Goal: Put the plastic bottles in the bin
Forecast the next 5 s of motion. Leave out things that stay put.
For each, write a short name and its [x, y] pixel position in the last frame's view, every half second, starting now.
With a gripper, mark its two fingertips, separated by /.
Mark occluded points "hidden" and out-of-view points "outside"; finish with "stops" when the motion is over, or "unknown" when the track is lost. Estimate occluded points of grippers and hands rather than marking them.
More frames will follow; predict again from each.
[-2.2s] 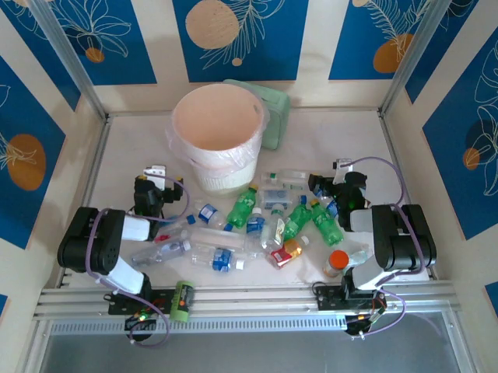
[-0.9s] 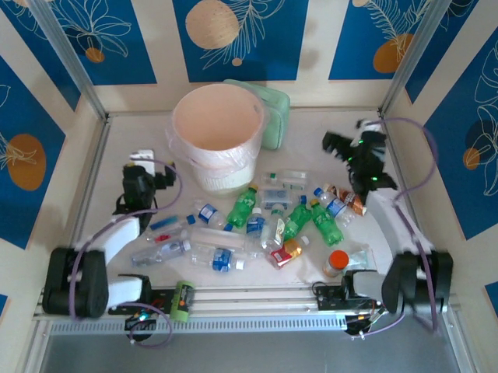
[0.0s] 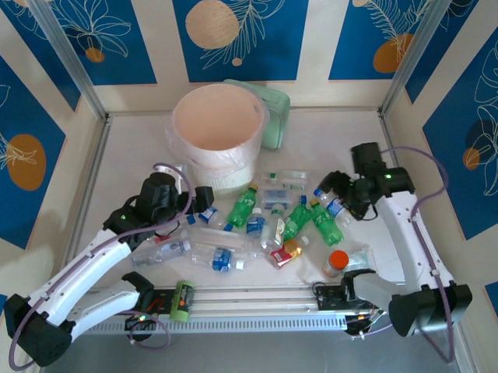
clear bottle with green neck band: [273, 228] [273, 228] [273, 228] [273, 230] [275, 224] [285, 182] [268, 134] [232, 95] hidden hidden hidden
robot's left gripper: [183, 192]/[209, 191] [177, 200]/[204, 198] [183, 201]/[205, 198] [187, 201]/[207, 199] [188, 202]/[207, 198] [183, 205]/[204, 201] [176, 209]/[198, 204] [171, 213]/[194, 206] [164, 218]/[188, 208] [146, 246]/[169, 227] [143, 262]/[162, 236]
robot's right gripper: [326, 191]/[348, 209] [272, 231]/[295, 241] [264, 232]/[286, 243] [266, 232]/[285, 242] [270, 234]/[285, 241] [279, 199]/[294, 207] [271, 125]/[285, 132] [230, 111]/[246, 116] [227, 114]/[250, 121] [233, 136]/[258, 138] [247, 165]/[272, 167]

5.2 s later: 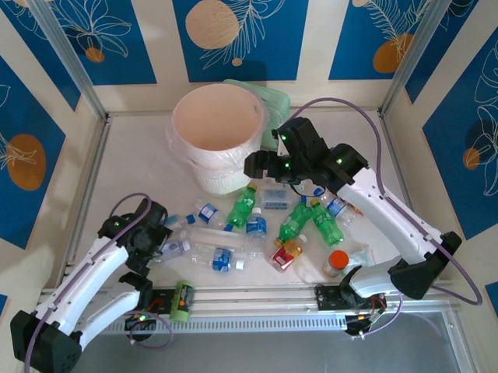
clear bottle with purple label: [160, 253] [159, 255] [158, 256] [159, 256] [159, 257] [159, 258] [158, 258] [159, 258] [158, 258] [153, 217] [153, 135]
robot's left gripper: [148, 265]/[164, 239] [153, 269]/[167, 243] [157, 269]/[168, 246] [157, 268]/[165, 250] [145, 251]/[153, 234] [144, 257]/[157, 235] [154, 268]/[167, 248] [158, 268]/[169, 250] [160, 265]/[168, 253] [152, 234]/[161, 222] [161, 110]/[174, 101]
robot's right gripper: [249, 168]/[274, 171] [253, 177]/[277, 181] [256, 181]/[280, 186] [258, 180]/[282, 185] [270, 176]/[293, 183] [275, 177]/[297, 185] [276, 176]/[298, 185] [277, 180]/[299, 189] [278, 181]/[298, 190] stops

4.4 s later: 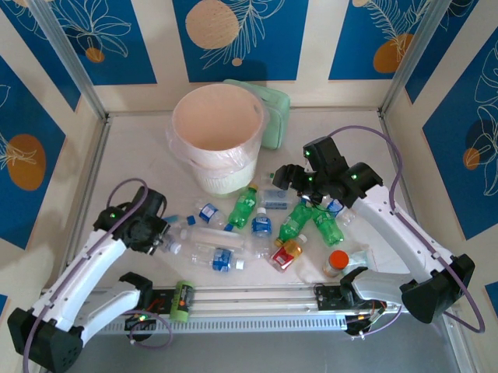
clear bottle with purple label: [153, 238] [153, 135] hidden hidden hidden hidden hidden hidden hidden hidden hidden
robot's left gripper: [155, 244]/[162, 232] [153, 131]/[166, 121] [196, 106]/[209, 100] [203, 117]/[223, 110] [197, 121]/[218, 115] [183, 157]/[204, 155] [180, 217]/[197, 209] [178, 246]/[189, 235] [176, 246]/[185, 231] [178, 245]/[186, 231] [182, 245]/[188, 231]
robot's right gripper: [279, 182]/[299, 191] [280, 182]/[300, 191] [285, 185]/[305, 196] [287, 187]/[307, 198] [298, 184]/[319, 197] [320, 194]/[340, 210] [296, 206]/[316, 217] [287, 207]/[308, 217] [286, 207]/[307, 217] [283, 204]/[304, 214] [282, 203]/[303, 213]

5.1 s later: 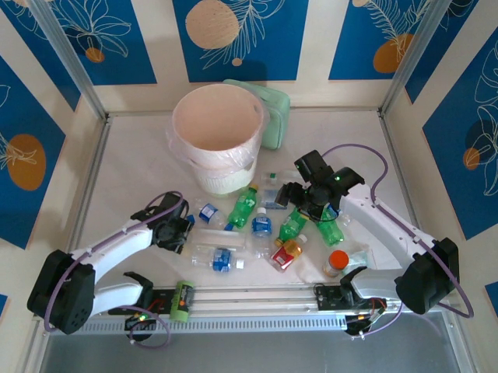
clear square bottle: [215, 239] [217, 238] [220, 232] [226, 209] [231, 163] [225, 115] [220, 122] [219, 132] [220, 140] stops
robot's left gripper: [182, 244]/[189, 231] [185, 239]/[188, 231] [188, 230]/[191, 223] [196, 196]/[199, 190] [202, 144]/[205, 138] [183, 94]/[186, 87] [188, 103]/[191, 96] [186, 108]/[192, 92] [177, 99]/[188, 87] [205, 135]/[220, 132] [219, 162]/[234, 160]
robot's right gripper: [282, 203]/[303, 213] [282, 203]/[302, 213] [283, 201]/[303, 211] [298, 189]/[317, 202] [296, 194]/[315, 207] [291, 195]/[310, 208] [289, 198]/[308, 210] [290, 197]/[309, 210] [293, 194]/[312, 206] [314, 187]/[334, 202] [344, 197]/[364, 219]

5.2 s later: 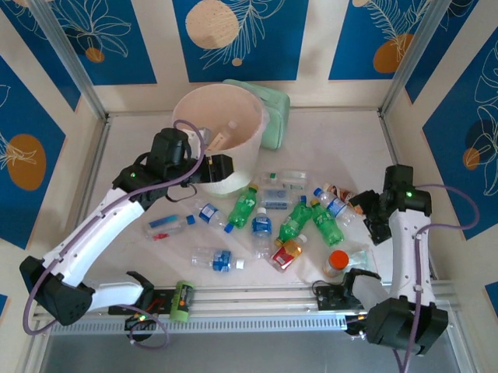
brown coffee bottle: [345, 199] [345, 199] [345, 199] [345, 199] [345, 197] [347, 194] [333, 186] [301, 174] [270, 162] [258, 158] [249, 157]
robot's left gripper: [219, 167]/[233, 165] [216, 177]/[231, 175] [214, 176]/[229, 174] [214, 177]/[229, 174] [213, 177]/[229, 175] [214, 179]/[230, 176] [214, 170]/[231, 167] [226, 158]/[244, 156] [245, 152]/[261, 154] [251, 155]/[266, 159] [255, 156]/[266, 159]
robot's right gripper: [356, 209]/[372, 234] [357, 206]/[369, 232] [358, 194]/[365, 219] [358, 192]/[364, 216] [357, 191]/[362, 213] [358, 191]/[363, 209] [361, 173]/[366, 191] [311, 136]/[325, 149] [275, 144]/[291, 154] [263, 140]/[279, 149] [255, 139]/[272, 147]

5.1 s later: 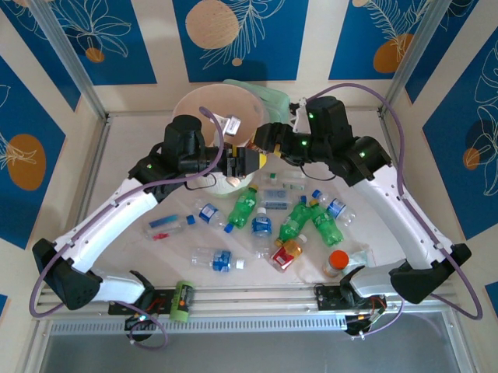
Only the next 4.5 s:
brown coffee bottle: [247, 157] [247, 147] [247, 137] [227, 116] [222, 117] [237, 144] stops
robot's left gripper: [255, 156]/[266, 160] [254, 157]/[264, 159] [245, 140]/[257, 142] [214, 101]/[229, 99] [210, 110]/[225, 106] [208, 112]/[230, 107] [195, 115]/[215, 111] [197, 140]/[214, 136] [203, 144]/[218, 140] [203, 144]/[219, 140]
robot's right gripper: [254, 139]/[271, 148] [254, 137]/[274, 147] [289, 125]/[310, 142] [293, 151]/[313, 167] [294, 169]/[314, 184] [300, 185]/[322, 200] [318, 191]/[344, 208] [325, 189]/[351, 204] [324, 201]/[351, 212] [331, 201]/[357, 212]

